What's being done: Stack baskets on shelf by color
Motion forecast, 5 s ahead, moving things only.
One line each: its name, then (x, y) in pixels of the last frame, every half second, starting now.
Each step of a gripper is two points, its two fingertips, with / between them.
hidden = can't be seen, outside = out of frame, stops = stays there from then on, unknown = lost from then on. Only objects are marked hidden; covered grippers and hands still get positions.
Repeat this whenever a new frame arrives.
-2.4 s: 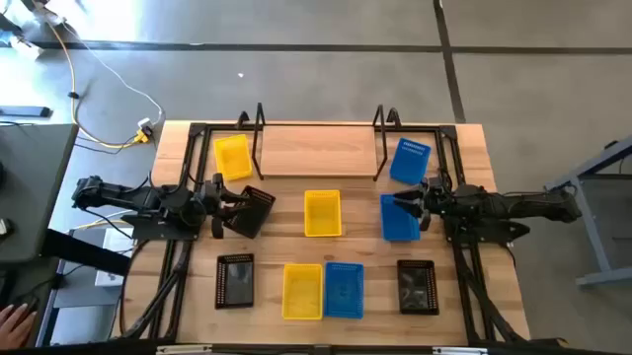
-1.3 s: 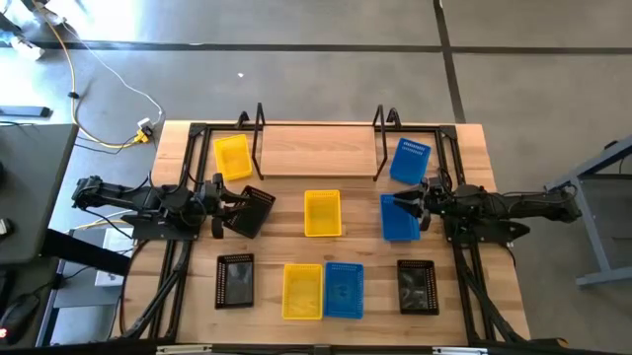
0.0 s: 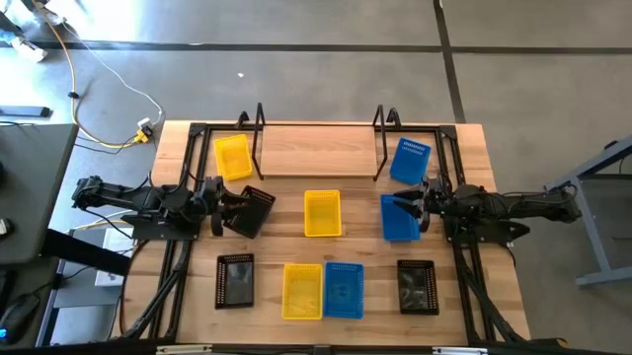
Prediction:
blue plastic basket: (400, 217) (400, 217) (400, 217) (400, 217) (400, 217) (400, 217) (401, 216) (391, 201) (375, 176) (359, 151) (358, 149)
robot's right gripper: (393, 200)/(393, 195) (393, 197)/(394, 193) (402, 199)/(402, 194) (408, 212)/(408, 206) (406, 235)/(406, 226) (403, 245)/(403, 236) (404, 244)/(404, 238) (392, 243)/(392, 243) (366, 222)/(366, 222) (363, 174)/(363, 174) (363, 167)/(363, 167)

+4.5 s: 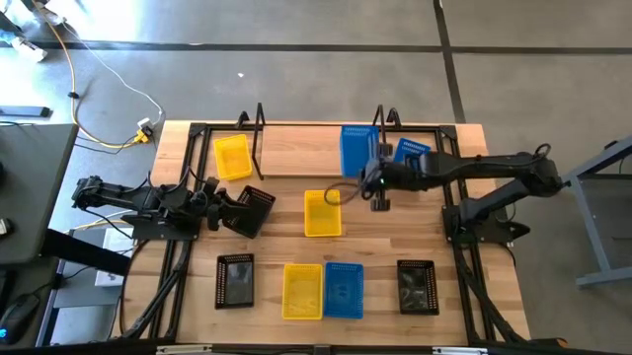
robot's left gripper: (250, 208)/(250, 211) (250, 208)/(250, 211) (250, 208)/(250, 211) (250, 209)/(250, 212) (250, 211)/(250, 214) (248, 208)/(247, 213) (246, 200)/(245, 207) (252, 204)/(251, 212) (248, 219)/(246, 227) (247, 229)/(244, 237) (246, 231)/(243, 238)
robot's right gripper: (363, 174)/(363, 174) (363, 167)/(363, 167) (360, 171)/(360, 171) (360, 167)/(360, 167) (359, 168)/(360, 163) (352, 163)/(355, 158) (345, 168)/(350, 166) (351, 176)/(356, 173) (357, 178)/(362, 175) stops

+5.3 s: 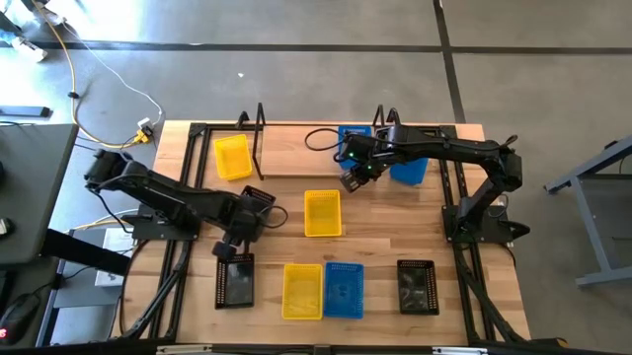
black plastic basket: (250, 212) (250, 211) (259, 212) (276, 194) (282, 166) (280, 145) (282, 147) (283, 149) stops
robot's left gripper: (246, 230)/(243, 237) (244, 231)/(242, 236) (249, 236)/(249, 236) (273, 223)/(273, 223) (283, 178)/(283, 178) (281, 167)/(281, 167) (282, 170)/(282, 170) (283, 167)/(283, 171) (280, 166)/(280, 172) (277, 174)/(277, 179) (267, 179)/(268, 185)
robot's right gripper: (357, 177)/(362, 174) (357, 177)/(362, 174) (357, 177)/(362, 174) (357, 177)/(362, 173) (357, 175)/(362, 172) (357, 175)/(362, 172) (357, 176)/(362, 173) (354, 192)/(359, 189) (342, 220)/(344, 214) (331, 234)/(330, 228) (328, 241)/(328, 235)

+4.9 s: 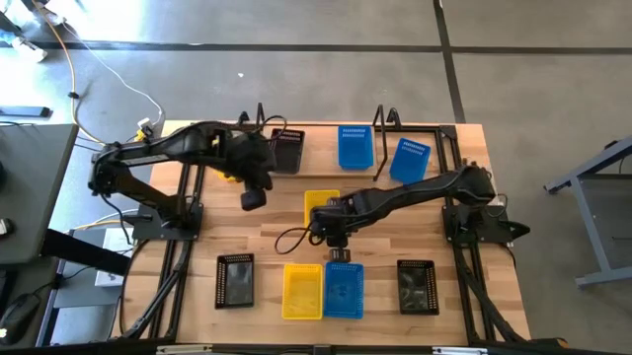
yellow plastic basket: (323, 213) (321, 212) (320, 211) (321, 209) (321, 182) (320, 149) stops
robot's left gripper: (269, 178)/(270, 184) (261, 181)/(262, 188) (261, 183)/(261, 190) (258, 184)/(259, 190) (258, 184)/(259, 190) (258, 184)/(259, 190) (258, 183)/(259, 190) (258, 184)/(259, 190) (258, 190)/(259, 196) (257, 191)/(258, 198) (252, 209)/(252, 218)
robot's right gripper: (328, 241)/(328, 235) (329, 240)/(329, 234) (329, 236)/(329, 230) (329, 228)/(329, 227) (327, 198)/(327, 198) (327, 166)/(327, 166) (326, 169)/(326, 169) (327, 168)/(327, 168) (327, 167)/(327, 165) (328, 169)/(328, 165) (323, 161)/(325, 158)

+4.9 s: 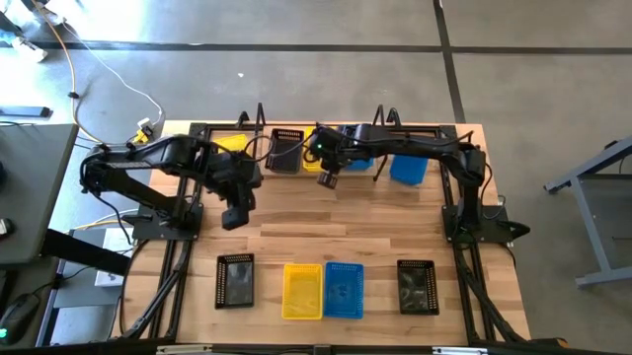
black plastic basket: (235, 281) (235, 281) (235, 281) (235, 281) (235, 281) (236, 280) (237, 278) (253, 261) (267, 226) (275, 181) (283, 136)
robot's left gripper: (254, 201)/(254, 210) (240, 244)/(239, 254) (230, 276)/(229, 287) (237, 298)/(235, 309) (238, 310)/(237, 320) (236, 304)/(235, 313) (240, 304)/(240, 306) (252, 288)/(252, 288) (272, 231)/(272, 231) (279, 173)/(279, 173) (280, 157)/(280, 157)
robot's right gripper: (324, 164)/(326, 160) (326, 152)/(328, 148) (331, 151)/(333, 147) (333, 152)/(334, 148) (334, 156)/(335, 152) (334, 156)/(335, 152) (341, 155)/(342, 151) (346, 150)/(348, 145) (350, 145)/(352, 141) (354, 140)/(356, 136) (353, 139)/(356, 136)

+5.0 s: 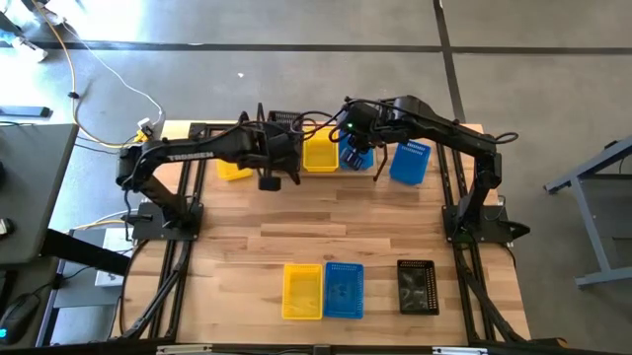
blue plastic basket: (344, 290) (344, 290) (344, 290) (344, 290) (344, 290) (344, 290) (344, 290) (344, 289) (343, 283) (339, 252) (337, 227)
robot's left gripper: (280, 157)/(280, 157) (283, 162)/(283, 162) (281, 155)/(281, 159) (280, 158)/(280, 167) (274, 180)/(276, 187) (267, 195)/(268, 204) (262, 199)/(262, 209) stops
robot's right gripper: (353, 139)/(356, 136) (350, 148)/(353, 145) (349, 174)/(351, 170) (347, 204)/(349, 200) (350, 239)/(351, 234) (346, 280)/(346, 270) (344, 310)/(344, 301) (345, 325)/(345, 316) (347, 314)/(347, 313) (335, 291)/(335, 291) (344, 233)/(344, 233)

